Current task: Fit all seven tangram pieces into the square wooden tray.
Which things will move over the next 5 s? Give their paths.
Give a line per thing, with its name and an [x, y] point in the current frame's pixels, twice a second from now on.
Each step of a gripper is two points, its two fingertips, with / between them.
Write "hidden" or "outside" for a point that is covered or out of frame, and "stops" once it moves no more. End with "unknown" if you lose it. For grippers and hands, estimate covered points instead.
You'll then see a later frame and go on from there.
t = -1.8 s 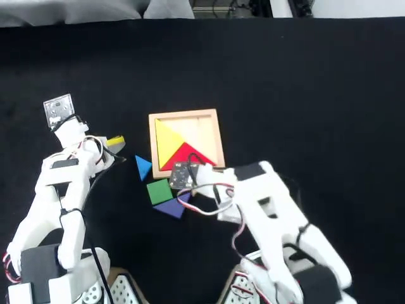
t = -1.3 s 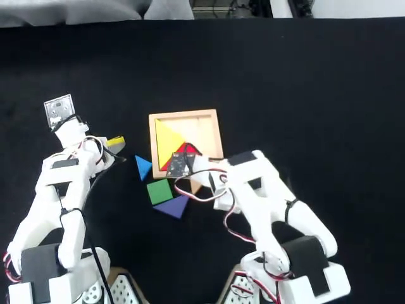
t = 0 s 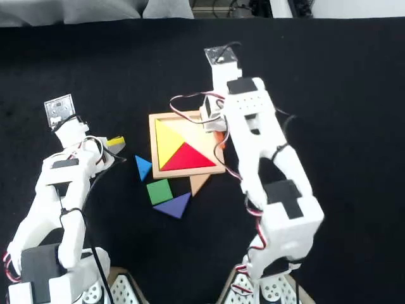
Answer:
orange parallelogram: [220, 137] [205, 146] [205, 145] [204, 144] [204, 143] [206, 144] [207, 144] [208, 142] [208, 142] [209, 147] [209, 147]
right gripper: [214, 136]/[227, 134] [198, 143]/[212, 141] [198, 141]/[212, 139] [197, 139]/[212, 137] [197, 137]/[211, 136] [195, 138]/[209, 137] [198, 133]/[209, 133] [203, 124]/[211, 125] [204, 127]/[212, 128] [205, 136]/[213, 136] [209, 127]/[217, 129]

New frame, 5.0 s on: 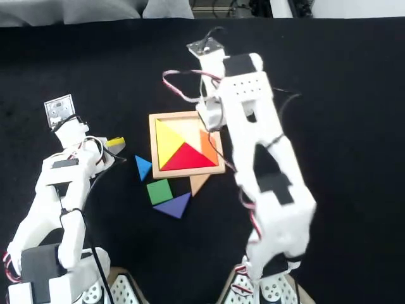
left gripper: [122, 139]/[124, 144] [122, 139]/[124, 144] [117, 139]/[119, 145] [97, 139]/[101, 145] [95, 139]/[99, 145] [90, 139]/[94, 144] stops
right gripper: [209, 127]/[217, 129] [219, 139]/[227, 143] [192, 161]/[201, 166] [169, 191]/[183, 197] [163, 202]/[185, 203] [161, 203]/[187, 204] [161, 205]/[185, 205] [163, 209]/[182, 208] [164, 210]/[181, 209] [164, 211]/[180, 209] [169, 206]/[185, 205]

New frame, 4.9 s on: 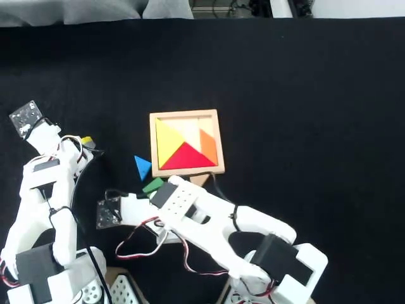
purple triangle: hidden hidden [234, 155] [233, 154] [233, 153] [233, 155] [233, 159] hidden [233, 159] [233, 151] [234, 144]
right gripper: [163, 211]/[180, 209] [191, 185]/[206, 188] [218, 158]/[232, 167] [231, 145]/[243, 157] [234, 142]/[246, 155] [240, 140]/[253, 153] [246, 147]/[263, 159] [225, 155]/[245, 161] [226, 150]/[243, 159] [226, 144]/[242, 152] [226, 137]/[242, 144]

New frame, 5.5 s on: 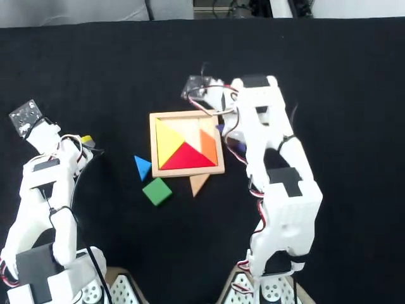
orange parallelogram: [209, 147] [209, 147] [209, 147] [209, 147] [209, 147] [206, 153] [204, 159] stops
purple triangle: [234, 136] [219, 126] [204, 117] [205, 113] hidden hidden hidden hidden [201, 134] hidden hidden
tan triangle: [199, 183] [199, 183] [199, 183] [199, 183] [199, 183] [196, 188] [194, 192] stops
blue triangle: [142, 167] [142, 167] [142, 167] [142, 167] [142, 167] [139, 168] [135, 169] stops
square wooden tray: [187, 143] [187, 143] [187, 143] [187, 143] [187, 143] [184, 147] [182, 152] stops
red triangle: [187, 158] [187, 158] [187, 158] [187, 158] [187, 158] [183, 163] [180, 167] stops
right gripper: [227, 130]/[241, 137] [213, 121]/[227, 128] [199, 112]/[213, 118] [199, 111]/[213, 118] [199, 113]/[214, 120] [195, 120]/[210, 127] [191, 127]/[206, 134] [189, 128]/[205, 136] [188, 118]/[202, 125] [173, 123]/[186, 130] [183, 128]/[197, 137]

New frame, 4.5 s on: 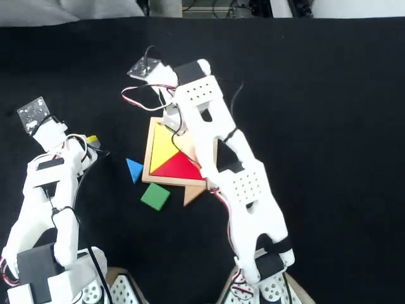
right gripper: [173, 123]/[186, 130] [183, 128]/[197, 137] [189, 132]/[202, 139] [190, 130]/[201, 132] [191, 129]/[202, 131] [192, 129]/[202, 130] [191, 132]/[201, 133] [190, 139]/[199, 138] [189, 140]/[199, 140] [183, 141]/[193, 141] [187, 137]/[196, 137]

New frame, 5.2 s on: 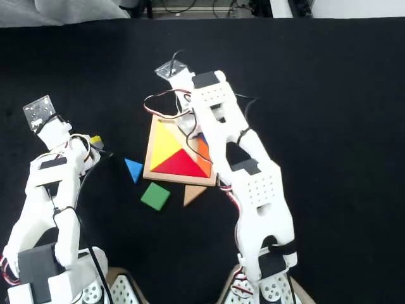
right gripper: [190, 134]/[200, 134] [184, 153]/[195, 155] [178, 171]/[189, 176] [178, 182]/[190, 188] [182, 187]/[194, 194] [186, 192]/[199, 200] [195, 191]/[208, 200] [208, 187]/[220, 196] [210, 190]/[221, 196] [208, 191]/[220, 197] [206, 193]/[218, 197]

